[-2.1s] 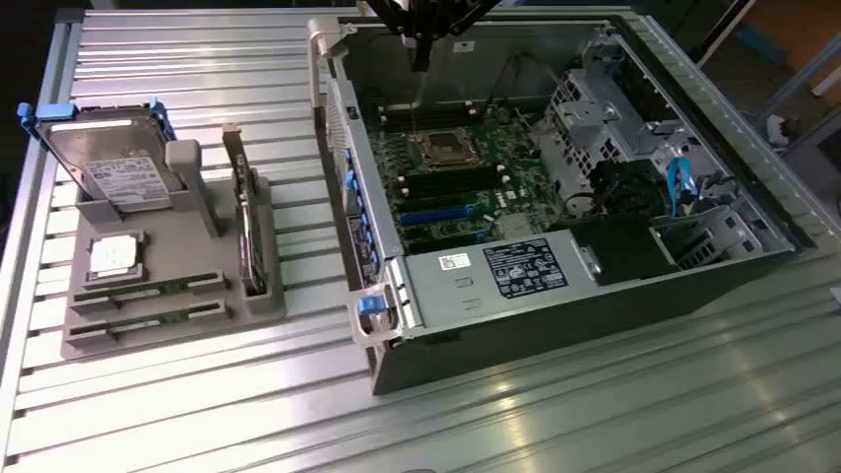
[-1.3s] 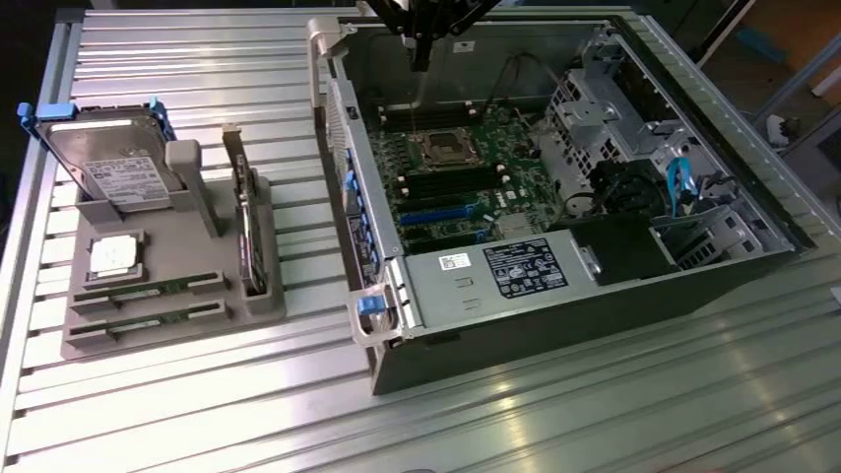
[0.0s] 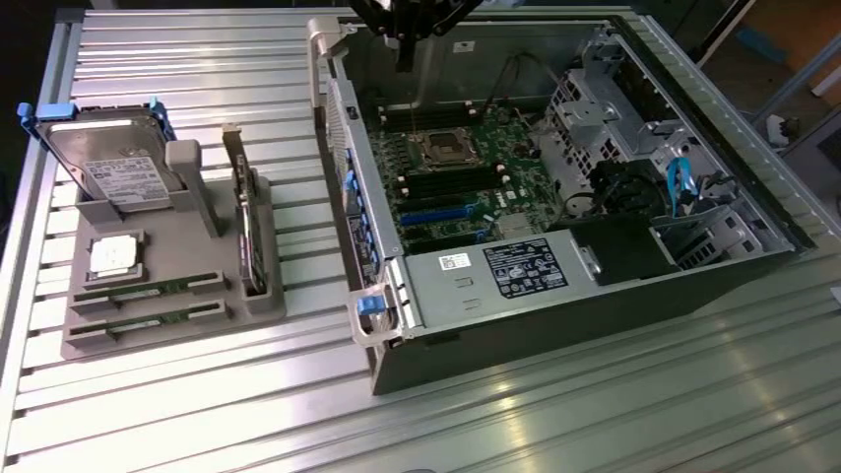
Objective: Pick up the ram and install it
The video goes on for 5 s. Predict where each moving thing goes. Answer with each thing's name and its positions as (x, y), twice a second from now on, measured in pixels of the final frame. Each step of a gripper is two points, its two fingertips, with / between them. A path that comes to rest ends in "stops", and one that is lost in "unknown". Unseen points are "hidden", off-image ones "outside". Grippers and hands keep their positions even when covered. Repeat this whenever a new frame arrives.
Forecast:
black robot gripper: (405, 72)/(405, 70) (393, 72)/(393, 70) (382, 73)/(382, 70) (369, 74)/(369, 71) (356, 74)/(356, 72) (343, 75)/(343, 73) (330, 76)/(330, 73) (317, 77)/(317, 74) (304, 77)/(304, 74) (290, 78)/(290, 75) (277, 79)/(277, 76)

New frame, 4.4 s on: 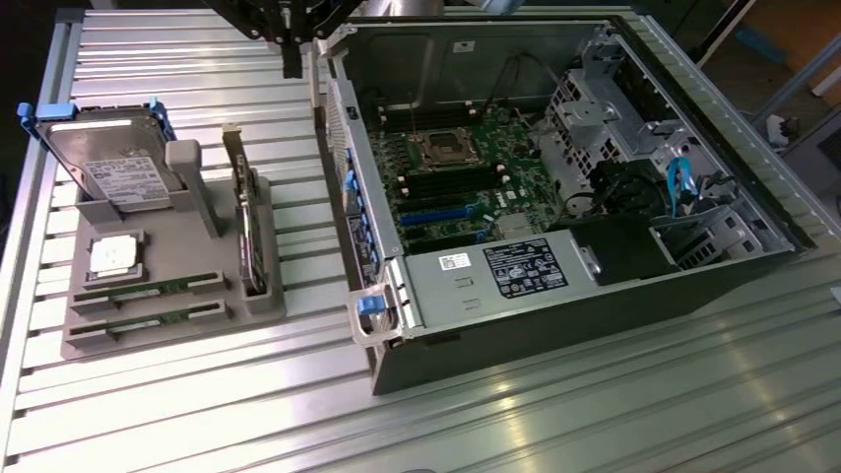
black robot gripper: (293, 78)/(293, 75) (280, 79)/(280, 76) (266, 80)/(267, 77) (253, 81)/(254, 78) (238, 82)/(239, 79) (219, 83)/(220, 80) (200, 84)/(201, 81) (184, 84)/(185, 82) (169, 86)/(170, 83) (151, 86)/(153, 84) (136, 87)/(137, 85)

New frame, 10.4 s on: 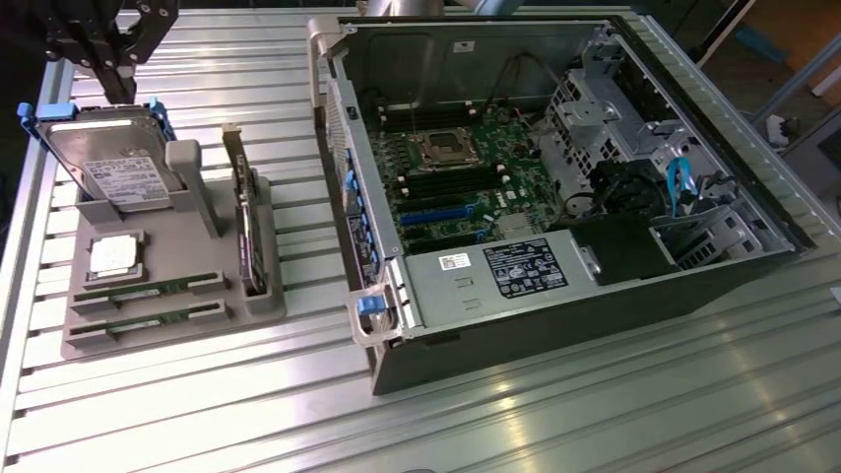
black robot gripper: (122, 104)/(124, 101) (121, 108)/(123, 106) (120, 115)/(122, 112) (120, 122)/(121, 120) (118, 129)/(120, 126) (117, 137)/(119, 135) (116, 148)/(117, 145) (114, 160)/(116, 158) (113, 169)/(115, 166) (113, 175)/(114, 172) (112, 184)/(113, 181)

